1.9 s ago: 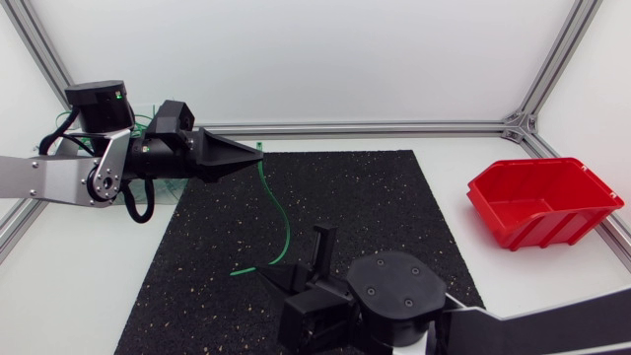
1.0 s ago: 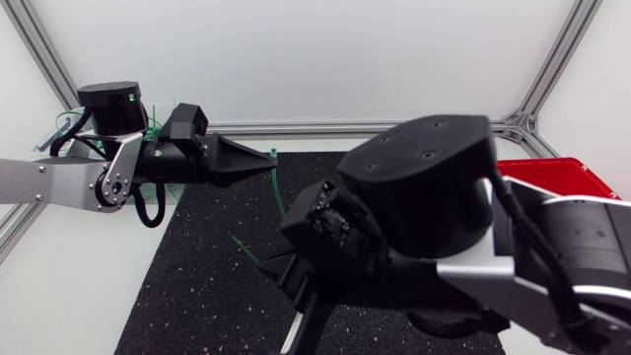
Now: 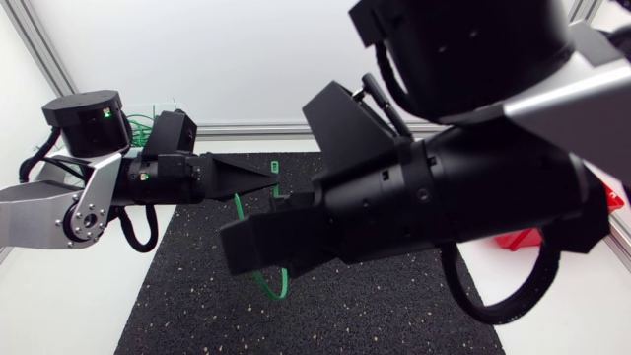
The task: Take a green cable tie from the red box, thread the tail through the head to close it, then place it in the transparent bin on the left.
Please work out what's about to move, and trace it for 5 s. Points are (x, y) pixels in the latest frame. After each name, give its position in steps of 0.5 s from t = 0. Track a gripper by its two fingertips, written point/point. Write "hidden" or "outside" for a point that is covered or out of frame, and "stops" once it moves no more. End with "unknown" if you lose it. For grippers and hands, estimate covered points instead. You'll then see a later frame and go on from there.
green cable tie: (266, 240) (256, 225) (260, 218) (265, 213) (270, 210) (272, 209) (269, 211) (271, 212) (277, 216) (284, 222) (284, 224)
robot's left gripper: (280, 182)/(280, 182) (277, 177)/(277, 177) (273, 174)/(273, 174) (271, 163)/(271, 163) (269, 149)/(269, 149) (263, 151)/(263, 151) (262, 159)/(262, 159) (267, 162)/(267, 162) (272, 164)/(272, 164) (279, 178)/(279, 178) (280, 181)/(280, 181)
robot's right gripper: (240, 254)/(240, 254) (220, 199)/(220, 199) (221, 170)/(221, 170) (231, 165)/(231, 165) (230, 188)/(230, 188) (236, 180)/(236, 180) (233, 174)/(233, 174) (233, 175)/(233, 175) (243, 175)/(243, 175) (249, 168)/(249, 168) (251, 168)/(251, 168)

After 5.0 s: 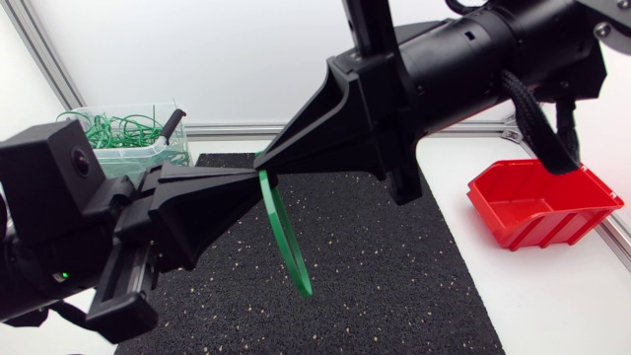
green cable tie: (284, 224) (289, 220) (292, 231) (296, 241) (299, 245) (301, 247) (305, 250) (295, 244) (251, 210) (192, 163) (132, 116)
robot's left gripper: (280, 181)/(280, 181) (279, 181)/(279, 181) (279, 186)/(279, 187) (290, 207)/(290, 207) (292, 209)/(292, 209) (292, 211)/(292, 211) (296, 218)/(296, 218) (291, 218)/(291, 218) (256, 195)/(256, 195) (167, 138)/(167, 138) (94, 81)/(94, 81)
robot's right gripper: (251, 168)/(251, 168) (255, 166)/(269, 185) (276, 142)/(297, 176) (273, 148)/(291, 177) (261, 159)/(274, 177) (257, 172)/(264, 181) (264, 180)/(264, 181) (263, 183)/(263, 184) (313, 183)/(331, 190) (395, 153)/(416, 152) (450, 119)/(483, 114)

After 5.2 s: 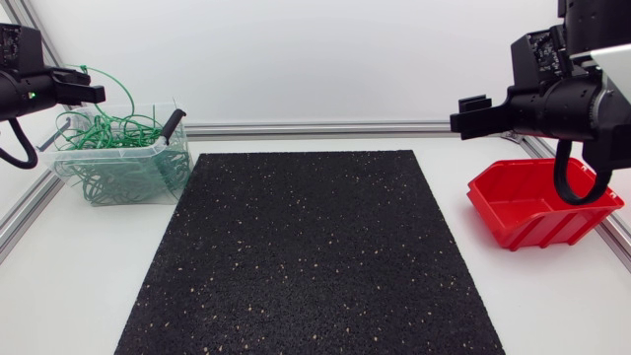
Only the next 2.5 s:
green cable tie: (108, 97) (112, 112) (116, 128) stops
robot's left gripper: (91, 79)/(91, 79) (77, 70)/(91, 72) (67, 79)/(115, 86) (57, 94)/(111, 103) (43, 118)/(103, 122) (31, 150)/(96, 152)
robot's right gripper: (457, 116)/(505, 107) (478, 99)/(543, 89) (520, 102)/(596, 93) (548, 135)/(625, 131) (525, 175)/(595, 172) (493, 213)/(551, 211)

